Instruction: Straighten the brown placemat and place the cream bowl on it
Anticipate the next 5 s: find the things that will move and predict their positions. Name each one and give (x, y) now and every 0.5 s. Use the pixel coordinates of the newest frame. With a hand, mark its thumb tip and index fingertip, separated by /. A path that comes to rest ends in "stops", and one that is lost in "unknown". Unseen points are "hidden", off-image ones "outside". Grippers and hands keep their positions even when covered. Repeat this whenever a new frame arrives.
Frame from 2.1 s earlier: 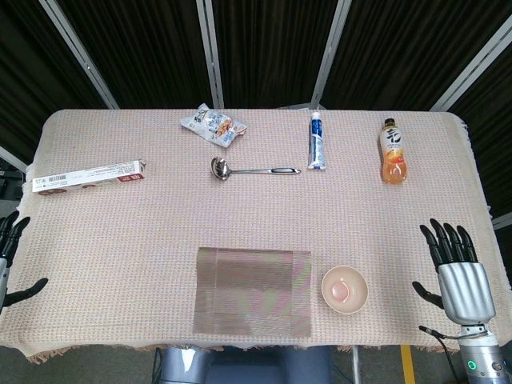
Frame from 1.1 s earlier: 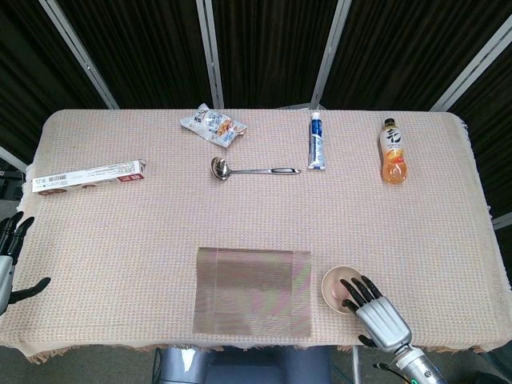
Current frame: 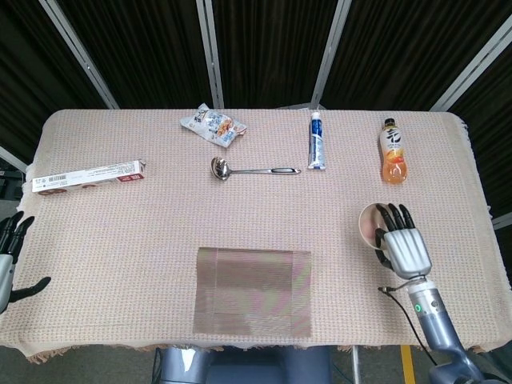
cream bowl: (382, 226) (402, 203) stops
left robot hand: (50, 278)/(34, 217) (50, 277)/(35, 216) (70, 281)/(63, 223) (122, 298)/(132, 255) (169, 324)/(187, 303) (184, 333)/(200, 318) (189, 333)/(205, 319) (192, 332)/(207, 320) (196, 331)/(209, 323) (199, 329)/(206, 327) (201, 322)/(204, 324)
right robot hand: (377, 250)/(378, 246) (400, 226)/(401, 221) (399, 246)/(405, 194) (405, 265)/(416, 209) (408, 276)/(420, 220) (411, 275)/(423, 219) stops

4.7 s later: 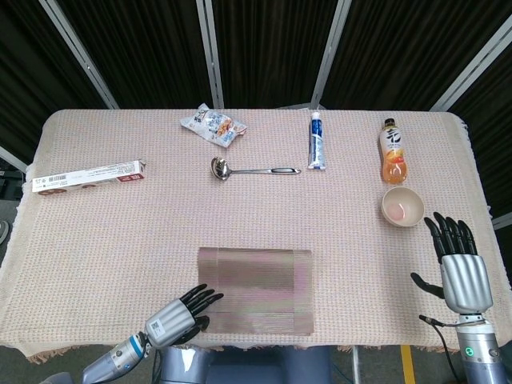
brown placemat: (255, 291) (254, 290) (253, 289) (254, 265) (246, 254) (241, 245) (241, 245) (241, 245) (241, 245) (239, 244) (236, 241)
left robot hand: (200, 327)/(204, 330) (202, 319)/(205, 321) (211, 262)/(214, 262) (202, 185)/(205, 182) (161, 191)/(160, 160) (116, 206)/(109, 150) (66, 247)/(48, 186) (66, 256)/(50, 195) (72, 256)/(56, 195) stops
right robot hand: (412, 274)/(425, 218) (412, 274)/(426, 218) (413, 272)/(427, 215) (418, 269)/(433, 213) (405, 277)/(412, 221) (385, 288)/(382, 234) (346, 308)/(321, 261) (323, 313)/(292, 272) (312, 312)/(281, 272) (305, 308)/(275, 270) (297, 301)/(270, 265)

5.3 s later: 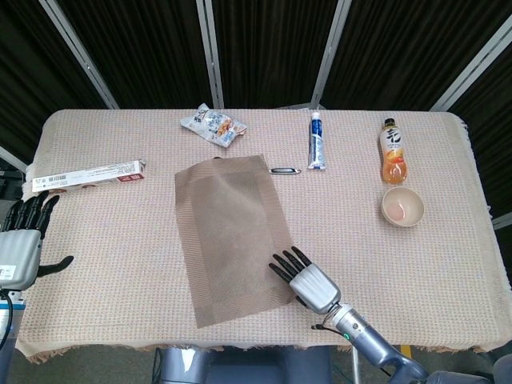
brown placemat: (235, 240) (234, 239) (238, 243) (261, 264) (300, 271) (301, 252) (302, 247) stops
left robot hand: (73, 258)/(58, 196) (73, 258)/(59, 196) (73, 258)/(60, 196) (75, 260)/(62, 198) (79, 262)/(68, 201) (80, 262)/(70, 201) (86, 262)/(80, 203) (122, 274)/(132, 219) (163, 281)/(187, 242) (188, 279)/(215, 249) (206, 278)/(233, 251)
right robot hand: (297, 298)/(270, 265) (295, 292)/(278, 274) (299, 293)/(291, 282) (332, 302)/(324, 294) (371, 282)/(363, 273) (357, 242)/(351, 235) (374, 219)/(346, 182) (402, 250)/(405, 194) (413, 280)/(428, 221) stops

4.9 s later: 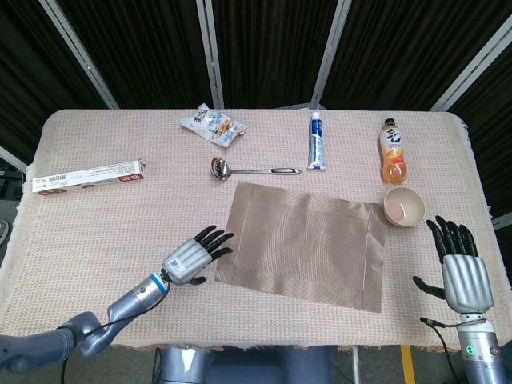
brown placemat: (302, 247) (302, 247) (302, 247) (304, 247) (307, 247) (307, 248) (306, 249) (299, 252) (275, 261) (252, 271) (245, 274)
left robot hand: (205, 278)/(232, 250) (211, 278)/(237, 252) (213, 277)/(239, 252) (218, 276)/(243, 256) (224, 277)/(246, 261) (227, 277)/(238, 272) (227, 277)/(231, 277) (217, 281)/(221, 281) (191, 297)/(195, 296) (166, 313)/(170, 311) (157, 318)/(165, 308)

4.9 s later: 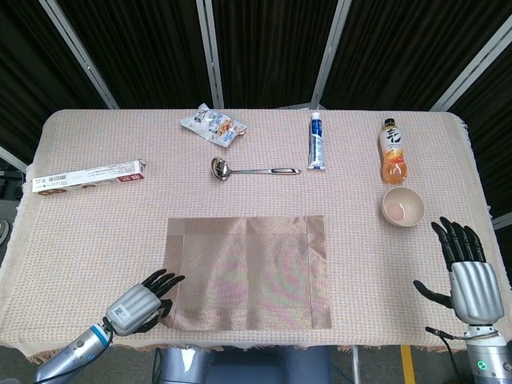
cream bowl: (403, 206) (403, 206) (403, 206) (403, 206) (403, 206) (402, 202) (365, 206) (287, 229) (240, 254) (236, 266) (241, 265)
left robot hand: (158, 319)/(163, 316) (148, 309)/(172, 259) (109, 251)/(109, 192) (94, 244)/(87, 185) (88, 242)/(79, 182) (90, 243)/(80, 183) (93, 245)/(85, 185) (92, 244)/(82, 184) (84, 244)/(72, 183) (83, 245)/(71, 183) (76, 248)/(61, 186)
right robot hand: (414, 282)/(432, 222) (414, 282)/(430, 223) (408, 270)/(418, 216) (399, 252)/(404, 208) (395, 233)/(398, 214) (393, 223)/(396, 218) (362, 229)/(364, 226) (298, 250)/(290, 240) (252, 272)/(241, 260) (247, 281)/(234, 269) (284, 273)/(257, 245)

